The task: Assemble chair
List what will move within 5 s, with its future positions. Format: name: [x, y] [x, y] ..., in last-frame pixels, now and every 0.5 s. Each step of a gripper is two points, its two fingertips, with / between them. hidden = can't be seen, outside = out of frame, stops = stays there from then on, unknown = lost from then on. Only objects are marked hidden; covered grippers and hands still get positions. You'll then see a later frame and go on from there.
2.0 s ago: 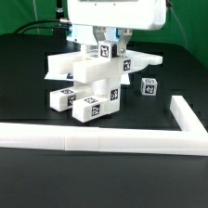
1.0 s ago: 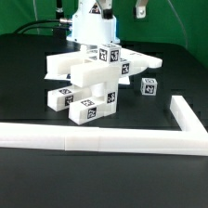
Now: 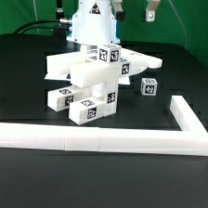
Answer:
white chair assembly: [97, 80] [97, 80] [97, 80] [97, 80] [97, 80] [105, 76] [107, 75] stops
white tagged cube nut: [109, 54] [109, 54] [109, 54] [109, 54] [109, 54] [125, 52] [129, 51] stops
gripper: [124, 24]/[147, 25] [130, 43]/[152, 46] [142, 43]/[166, 47] [143, 46]/[171, 50] [141, 49]/[171, 52] [135, 57]/[164, 60] [140, 53]/[170, 55] [133, 48]/[164, 50] [116, 38]/[149, 38] [85, 32]/[121, 29] [69, 37]/[105, 35]

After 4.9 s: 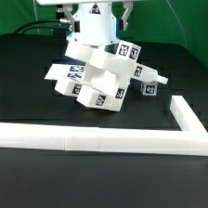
white chair assembly: [107, 75] [110, 75] [112, 75] [116, 74] [122, 72] [123, 72] [123, 72] [123, 72] [124, 72] [126, 71] [126, 71]
white tagged cube nut: [129, 51] [129, 51] [129, 51] [131, 51] [143, 51] [146, 51] [146, 51] [146, 51] [146, 51] [149, 51] [150, 51]
gripper: [79, 33]/[116, 31] [46, 36]/[83, 35] [37, 41]/[73, 40] [37, 44]/[72, 45] [35, 47]/[70, 48] [41, 39]/[77, 39] [43, 35]/[79, 36] [62, 28]/[97, 28] [60, 37]/[93, 37] [55, 35]/[89, 36] [58, 35]/[92, 36]

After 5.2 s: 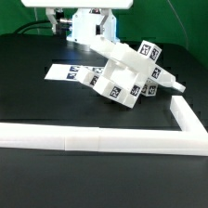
white chair assembly: [126, 71] [125, 72] [124, 74] [123, 75] [123, 75] [123, 75] [123, 75] [123, 75] [123, 75] [128, 78] [136, 84]
white tagged cube nut: [150, 51] [143, 51] [136, 51] [129, 51] [129, 51] [129, 51] [129, 51] [129, 51] [129, 51] [131, 54] [134, 61]
gripper: [63, 33]/[97, 33] [65, 34]/[98, 35] [59, 39]/[92, 41] [40, 49]/[74, 52] [38, 40]/[71, 41] [44, 33]/[77, 29] [52, 37]/[83, 34] [57, 41]/[87, 39] [80, 51]/[108, 51] [90, 58]/[120, 58] [93, 63]/[125, 63]

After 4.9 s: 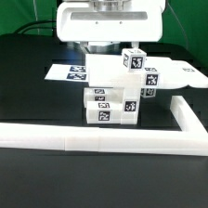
white chair assembly: [136, 83] [137, 85] [138, 87] [139, 88] stops
white tagged cube nut: [134, 60] [135, 62] [137, 64] [138, 65] stops
white tagged cube nut: [147, 88] hidden hidden hidden hidden hidden hidden hidden hidden [143, 51] [139, 39]
gripper: [93, 63]/[125, 63] [105, 68]/[137, 68] [107, 70]/[141, 71] [123, 78]/[154, 79] [127, 78]/[158, 79] [137, 87]/[166, 89] [137, 89]/[160, 90] [137, 89]/[150, 90] [135, 70]/[148, 70] [137, 50]/[151, 50] [129, 40]/[144, 39]

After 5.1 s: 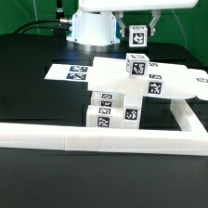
white tagged cube nut: [138, 36] [139, 40] [140, 45] [137, 47] [137, 47] [140, 47] [137, 47] [139, 44] [140, 46] [141, 47] [140, 47]
gripper: [130, 36]/[145, 36] [129, 39]/[145, 39] [130, 47]/[146, 47] [127, 48]/[143, 48] [126, 48]/[142, 48] [131, 48]/[147, 47] [127, 48]/[143, 48] [131, 43]/[147, 43] [131, 46]/[147, 46] stops

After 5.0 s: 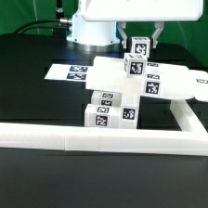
white chair assembly: [138, 88] [138, 88] [138, 88] [137, 87] [137, 88] [137, 89] [137, 89] [136, 88] [136, 88] [135, 87] [134, 87]
white tagged cube nut: [136, 65] [136, 65] [133, 64] [132, 63] [132, 65] [133, 65] [133, 65] [132, 65] [132, 65] [129, 64] [125, 63]
white tagged cube nut: [140, 47] [142, 48] [140, 47] [139, 47] [137, 50] [137, 51] stops
gripper: [131, 48]/[147, 48] [133, 48]/[149, 48] [130, 46]/[145, 46] [130, 48]/[146, 48] [128, 51]/[144, 51] [128, 51]/[144, 51] [129, 51]/[144, 52] [131, 51]/[145, 52] [133, 50]/[145, 52] [136, 50]/[145, 53] [139, 50]/[145, 53]

